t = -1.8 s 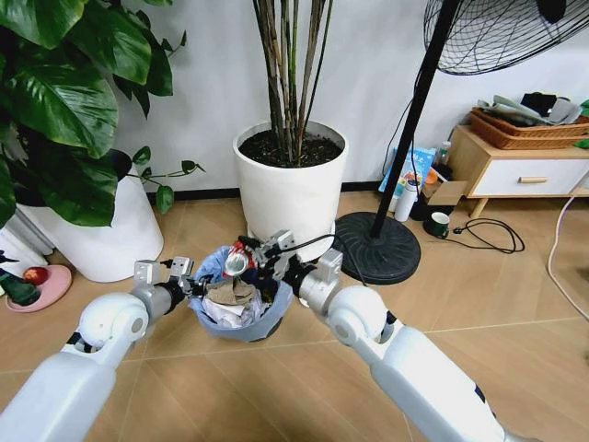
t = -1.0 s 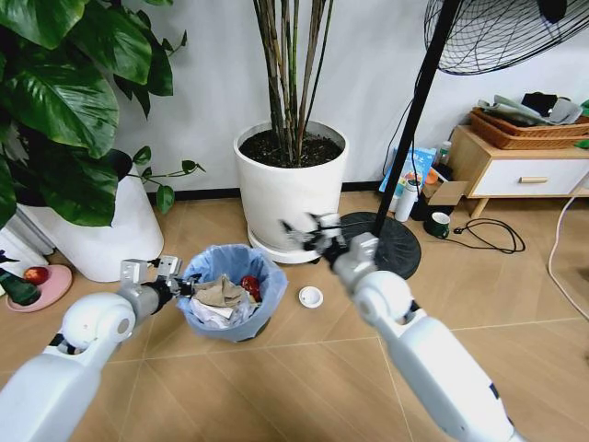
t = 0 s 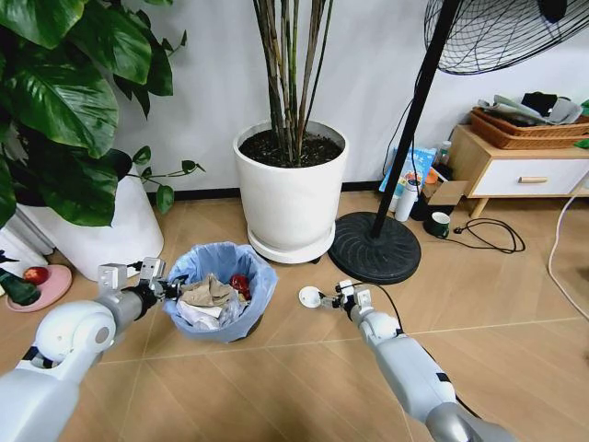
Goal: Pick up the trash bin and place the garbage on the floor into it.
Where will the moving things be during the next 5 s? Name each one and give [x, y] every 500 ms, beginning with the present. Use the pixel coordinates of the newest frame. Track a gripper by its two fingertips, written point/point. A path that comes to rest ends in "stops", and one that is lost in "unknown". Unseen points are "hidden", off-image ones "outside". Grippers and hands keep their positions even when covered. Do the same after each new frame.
white round cup lid: [310, 296] [311, 297] [311, 297] [312, 297] [313, 297] [315, 299] [319, 290] [310, 264] [278, 251] [242, 241] [231, 247]
robot's right gripper: [343, 285]/[320, 292] [335, 286]/[313, 292] [330, 292]/[308, 297] [332, 295]/[313, 297] [325, 296]/[316, 297] [322, 298]/[322, 298] [329, 288]/[329, 288] [322, 262]/[322, 262] [302, 226]/[302, 226] [252, 209]/[252, 209] [235, 241]/[231, 244]

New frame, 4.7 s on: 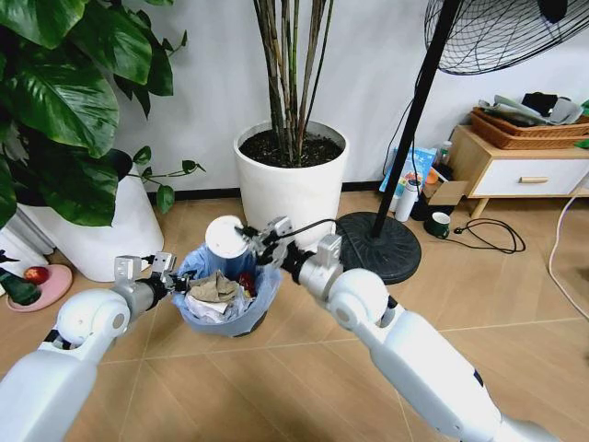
trash bin with blue liner: [226, 288] [225, 289] [223, 289] [221, 289] [219, 288] [216, 286] [216, 285] [211, 286] stops
red soda can: [247, 285] [244, 284] [241, 283] [238, 283] [236, 281] [234, 280] [234, 279] [228, 279] stops
white round cup lid: [227, 237] [234, 253] [241, 270] [247, 284] [246, 284] [244, 283] [244, 282] [239, 282] stops
robot's left gripper: [195, 273]/[195, 273] [195, 271]/[195, 271] [190, 272]/[190, 272] [187, 274]/[187, 274] [185, 273]/[185, 273] [183, 271]/[183, 272] [183, 271]/[183, 271] [176, 273]/[176, 273] stops
robot's right gripper: [237, 229]/[237, 229] [237, 241]/[226, 249] [288, 216]/[261, 228] [351, 230]/[319, 240] [362, 245]/[329, 254] [366, 249]/[332, 258] [374, 251]/[340, 260] [420, 273]/[382, 277] [423, 278]/[385, 282] [420, 278]/[382, 282] [418, 278]/[380, 282]

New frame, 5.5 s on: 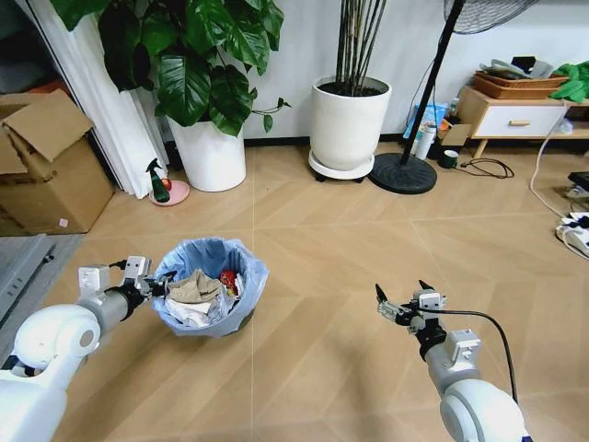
trash bin with blue liner: [210, 286] [210, 289] [209, 289] [210, 291] [212, 292] [212, 293] [209, 297] [203, 307] [198, 317] [195, 332] [191, 340]
red soda can: [228, 282] [229, 285] [229, 285] [231, 286] [232, 287] [232, 289] [230, 293] [224, 300] [218, 309] [214, 324] [210, 331]
white round cup lid: [239, 285] [239, 287] [239, 287] [241, 288] [242, 289] [242, 291] [240, 295] [234, 302] [229, 311] [225, 325] [222, 332]
robot's left gripper: [174, 274]/[174, 274] [174, 275]/[174, 275] [173, 276]/[174, 276] [174, 278]/[174, 278] [176, 279]/[176, 279] [176, 283]/[176, 283] [176, 282]/[176, 282] [177, 286]/[177, 286] [161, 312]/[161, 312] [159, 325]/[159, 325] [157, 333]/[158, 333]

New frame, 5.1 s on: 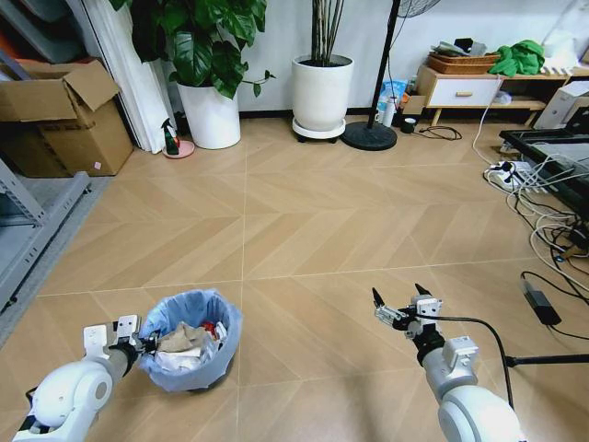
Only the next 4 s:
robot's left gripper: [154, 334]/[160, 333] [130, 329]/[157, 323] [115, 318]/[154, 309] [93, 283]/[137, 270] [89, 286]/[138, 277] [110, 284]/[153, 276] stops
robot's right gripper: [413, 285]/[376, 290] [418, 284]/[380, 289] [423, 278]/[385, 285] [438, 281]/[396, 284] [447, 271]/[399, 275] [445, 253]/[401, 258] stops

